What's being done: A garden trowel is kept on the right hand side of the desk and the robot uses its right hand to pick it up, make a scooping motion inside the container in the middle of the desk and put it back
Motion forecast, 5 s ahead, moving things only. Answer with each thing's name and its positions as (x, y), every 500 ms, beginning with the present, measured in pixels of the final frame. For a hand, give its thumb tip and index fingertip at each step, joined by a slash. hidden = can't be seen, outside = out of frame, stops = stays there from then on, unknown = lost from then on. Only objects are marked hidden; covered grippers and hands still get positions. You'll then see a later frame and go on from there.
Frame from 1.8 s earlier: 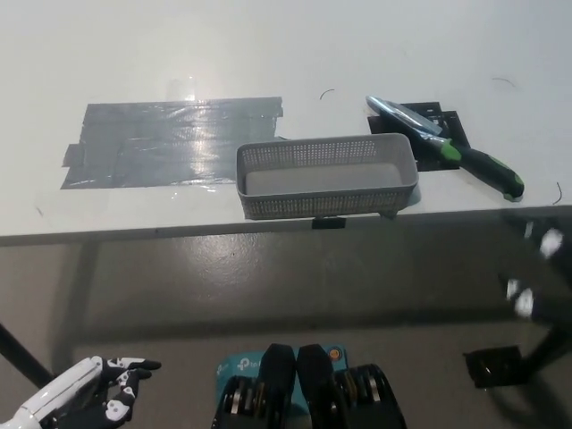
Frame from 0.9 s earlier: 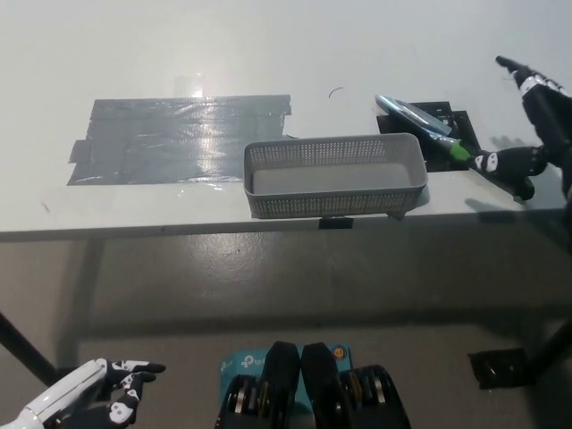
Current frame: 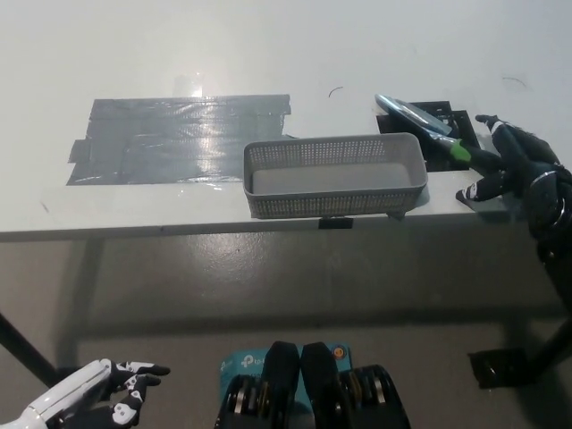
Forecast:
garden trowel with green and black handle: (453, 146) (447, 146) (445, 146) (447, 146) (450, 137) (454, 131) (462, 132) (469, 130) (493, 116) (500, 76) (465, 88)
left robot hand: (160, 381)/(171, 370) (164, 370)/(174, 361) (164, 363)/(175, 353) (165, 356)/(177, 349) (167, 346)/(179, 340) (168, 338)/(181, 333) (168, 338)/(182, 334) (167, 340)/(181, 336) (165, 342)/(179, 338) (162, 344)/(177, 340) (161, 346)/(175, 340)
right robot hand: (457, 196)/(476, 118) (457, 185)/(464, 129) (454, 183)/(458, 137) (457, 181)/(459, 136) (460, 171)/(460, 135) (463, 166)/(462, 136) (468, 169)/(474, 139) (484, 169)/(492, 140) (527, 156)/(530, 123) (552, 111)/(548, 75) (529, 106)/(517, 76)

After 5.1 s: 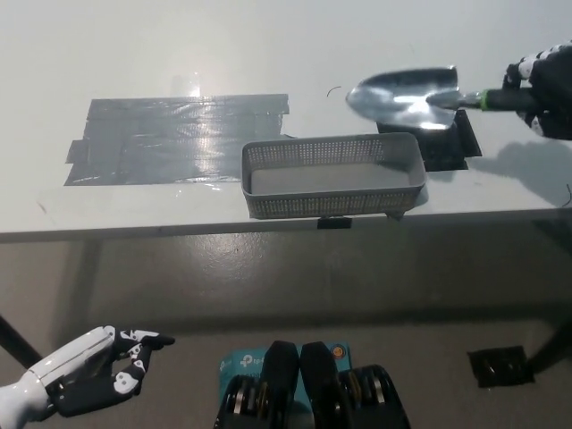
garden trowel with green and black handle: (456, 99) (471, 150) (468, 126) (440, 117) (457, 127) (464, 137) (413, 143) (380, 160) (359, 169) (365, 164) (376, 149)
left robot hand: (161, 346)/(174, 340) (162, 348)/(175, 342) (161, 354)/(174, 349) (162, 348)/(176, 343) (162, 341)/(177, 336) (163, 334)/(179, 330) (165, 325)/(184, 322) (161, 326)/(186, 319) (161, 327)/(189, 319) (166, 338)/(194, 334) (169, 346)/(196, 344)
right robot hand: (521, 113)/(508, 85) (546, 146)/(523, 120) (541, 116)/(517, 92) (509, 102)/(482, 81) (530, 107)/(502, 89) (537, 116)/(510, 100) (474, 125)/(444, 113) (442, 153)/(418, 136) (423, 169)/(404, 147) (426, 177)/(417, 145) (428, 179)/(428, 148)

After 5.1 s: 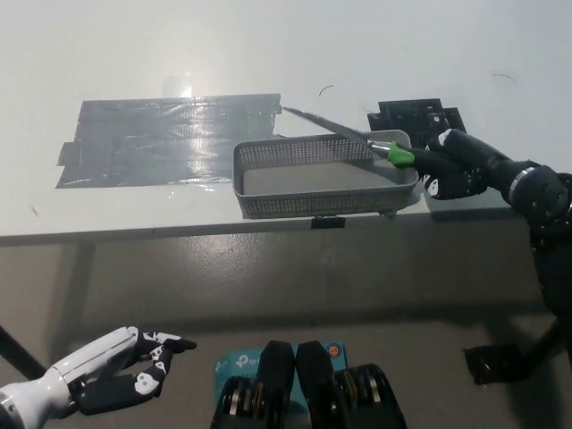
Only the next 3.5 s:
garden trowel with green and black handle: (379, 146) (400, 73) hidden (450, 145) (441, 142) (445, 140) stops
left robot hand: (170, 348)/(197, 345) (166, 355)/(193, 350) (160, 360)/(181, 357) (163, 361)/(180, 356) (161, 360)/(178, 357) (162, 366)/(177, 362) stops
right robot hand: (428, 179)/(430, 149) (447, 119)/(441, 100) (512, 76)/(503, 62) (496, 173)/(497, 140) (489, 168)/(485, 137) (497, 168)/(491, 118) (492, 166)/(490, 90) (489, 147)/(494, 72)

